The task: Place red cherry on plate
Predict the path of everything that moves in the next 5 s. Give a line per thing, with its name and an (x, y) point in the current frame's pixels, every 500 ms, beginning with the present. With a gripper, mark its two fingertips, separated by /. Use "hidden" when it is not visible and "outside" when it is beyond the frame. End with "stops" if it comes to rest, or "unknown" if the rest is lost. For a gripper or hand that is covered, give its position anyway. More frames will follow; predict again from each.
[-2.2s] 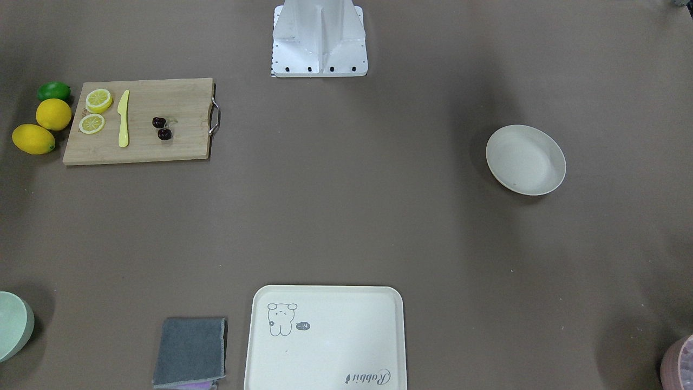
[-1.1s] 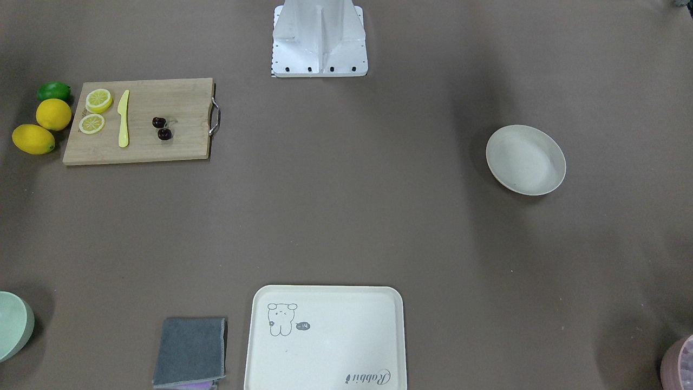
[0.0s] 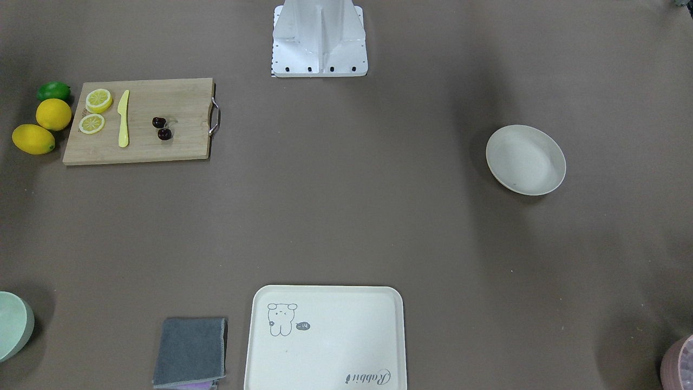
robot's left gripper: outside outside outside outside outside outside outside outside outside outside/(682, 127) (658, 153)/(625, 144)

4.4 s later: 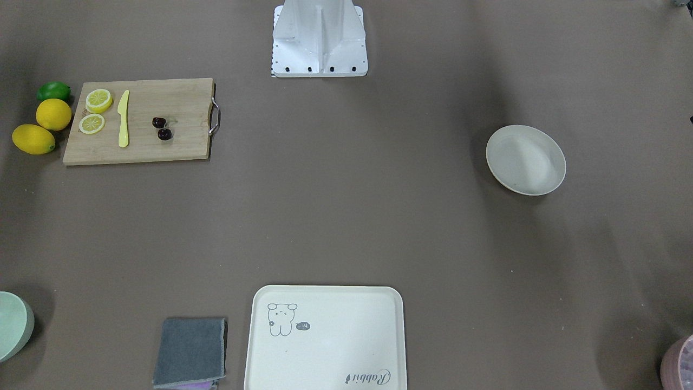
round cream plate: (526, 160) (526, 160) (526, 160) (526, 160) (526, 160) (527, 156) (529, 148) (533, 165) (452, 192) (387, 198) (354, 183)
robot's left gripper: outside/(692, 124) (674, 150)/(640, 141) (604, 162)/(573, 154) (578, 161)/(548, 152) (564, 158)/(537, 150) (552, 153)/(546, 151) (563, 149)/(561, 149) (572, 162)/(570, 161) (502, 194)/(500, 194) (403, 189)/(401, 189) (363, 163)/(361, 163)
robot's right gripper: outside outside outside outside outside outside outside outside outside (8, 156)/outside (80, 152)/(36, 161)

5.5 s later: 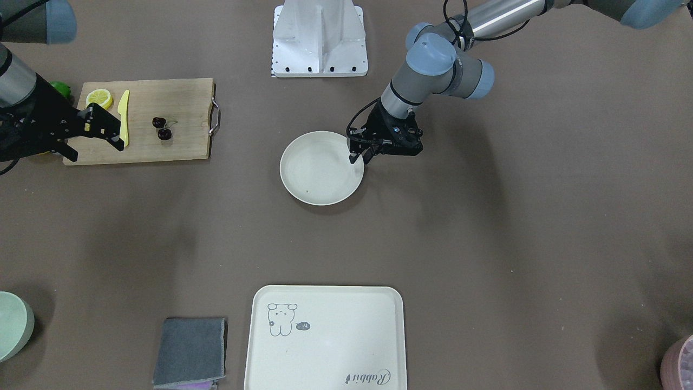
pair of dark red cherries: (162, 128) (162, 128) (162, 128) (162, 128) (162, 128) (162, 126) (187, 126) (218, 127) (280, 146) (316, 158) (319, 161)
robot's left gripper: (360, 161)/(354, 161) (387, 177)/(356, 175) (407, 196)/(372, 193) (412, 201)/(376, 197) (411, 201)/(375, 198) (411, 201)/(375, 198) (414, 203)/(378, 200) (455, 223)/(416, 218) (488, 229)/(448, 224) (494, 231)/(455, 227) (497, 232)/(458, 230)
robot's right gripper: (119, 148)/(75, 158) (160, 144)/(119, 153) (180, 137)/(142, 145) (179, 135)/(144, 144) (176, 131)/(151, 138) (171, 131)/(160, 134) (168, 126)/(158, 129) (221, 130)/(210, 134) (292, 149)/(282, 153) (335, 168)/(325, 171) (333, 168)/(323, 171)

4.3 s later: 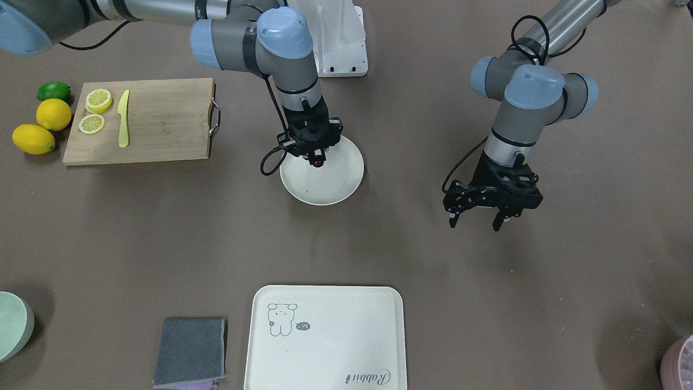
robot's left gripper: (492, 229)/(452, 225) (497, 232)/(457, 229) (498, 232)/(458, 230) (514, 235)/(474, 232) (619, 233)/(575, 229) outside outside outside outside outside outside
robot's right gripper: (321, 161)/(311, 164) (336, 169)/(327, 172) (332, 165)/(317, 169) (331, 151)/(292, 159) (239, 169)/(194, 176) (88, 180)/(37, 190) outside outside outside stops

